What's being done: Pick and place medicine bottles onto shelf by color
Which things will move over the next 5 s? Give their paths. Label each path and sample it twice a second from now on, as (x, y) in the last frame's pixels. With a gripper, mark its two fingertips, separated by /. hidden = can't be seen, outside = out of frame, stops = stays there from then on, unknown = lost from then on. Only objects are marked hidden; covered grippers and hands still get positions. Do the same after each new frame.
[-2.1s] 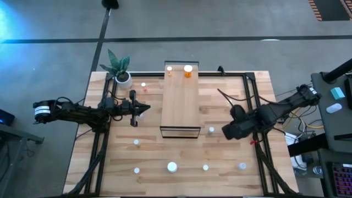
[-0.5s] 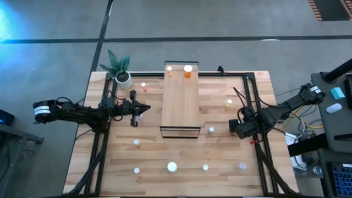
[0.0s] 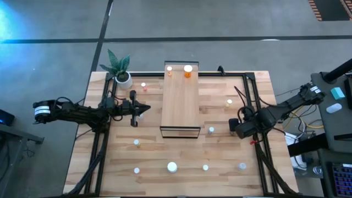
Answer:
large clear jar with white lid: (235, 129) (237, 128) hidden hidden (193, 79) (191, 81) stops
robot's left gripper: (150, 107)/(150, 107) (150, 107)/(150, 107) (150, 107)/(150, 107) (150, 107)/(150, 107) (150, 107)/(150, 107) (151, 107)/(151, 107) (151, 107)/(151, 107) (151, 107)/(151, 107) (151, 107)/(151, 107) (154, 105)/(154, 105) (159, 110)/(159, 110)
robot's right gripper: (235, 126)/(246, 126) (234, 127)/(245, 126) (233, 127)/(241, 126) (225, 104)/(233, 101) (197, 79)/(201, 72) (190, 82)/(193, 75) (190, 83)/(193, 73) (194, 80)/(197, 70) (197, 85)/(197, 82) (206, 97)/(206, 97) (215, 104)/(215, 104)

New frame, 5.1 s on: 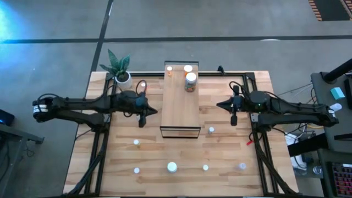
small white bottle: hidden hidden hidden hidden hidden (141, 116) (141, 116) hidden (161, 82) (169, 82) (171, 80)
robot's left gripper: (157, 112)/(157, 112) (141, 113)/(142, 115) (139, 111)/(142, 116) (138, 111)/(142, 117) (139, 113)/(144, 118) (135, 115)/(141, 117) (138, 114)/(143, 116) (143, 100)/(146, 102) (164, 78)/(166, 81) (170, 78)/(173, 81) (172, 77)/(175, 80)

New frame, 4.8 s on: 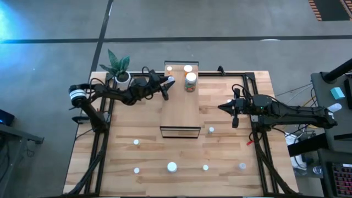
robot's left gripper: (172, 77)/(174, 81) (172, 78)/(175, 82) (171, 76)/(174, 81) (167, 75)/(170, 80) (159, 89)/(161, 93) (156, 93)/(156, 95) (156, 93)/(156, 94) (156, 93)/(156, 94) (156, 95)/(156, 96) stops
robot's right gripper: (217, 107)/(217, 107) (217, 107)/(217, 107) (217, 107)/(217, 107) (217, 106)/(217, 105) (216, 112)/(217, 107) (214, 130)/(215, 122) (230, 148)/(233, 140) (236, 169)/(244, 163) (238, 172)/(247, 165) (239, 171)/(247, 166) (237, 165)/(240, 162)

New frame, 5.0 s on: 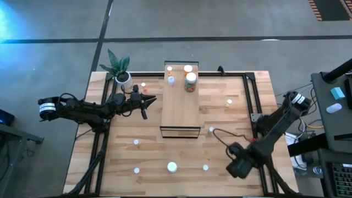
robot's right gripper: (237, 165)/(240, 162) (222, 111)/(225, 107) (209, 73)/(212, 69) (201, 70)/(203, 66) (198, 73)/(200, 70) (194, 74)/(195, 71) (197, 72)/(198, 68) (196, 72)/(198, 67) (195, 68)/(196, 63) (204, 67)/(204, 67) (211, 106)/(211, 106)

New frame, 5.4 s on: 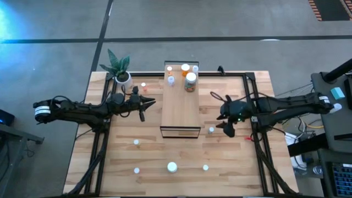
small gray bottle with white cap: (211, 131) (211, 131) (211, 131) (211, 130) (213, 121) (203, 114) (180, 103) hidden hidden hidden hidden
robot's right gripper: (215, 127)/(216, 120) (213, 134)/(214, 124) (210, 133)/(210, 128) (210, 133)/(210, 129) (212, 125)/(212, 121) (202, 116)/(202, 111) (181, 105)/(182, 100) (175, 93)/(178, 89) (172, 88)/(176, 85) (171, 87)/(175, 83) (166, 83)/(173, 78)

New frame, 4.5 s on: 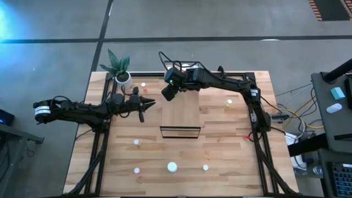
robot's left gripper: (155, 101)/(155, 102) (155, 101)/(155, 102) (155, 101)/(155, 102) (154, 102)/(154, 103) (153, 101)/(153, 102) (145, 85)/(148, 87) (142, 84)/(148, 89) (142, 83)/(147, 87) (142, 84)/(146, 87) (143, 83)/(145, 85) (145, 83)/(147, 85)
robot's right gripper: (171, 87)/(175, 83) (166, 83)/(173, 78) (175, 97)/(175, 96) (174, 98)/(174, 98) (200, 103)/(200, 103) (210, 105)/(210, 105) stops

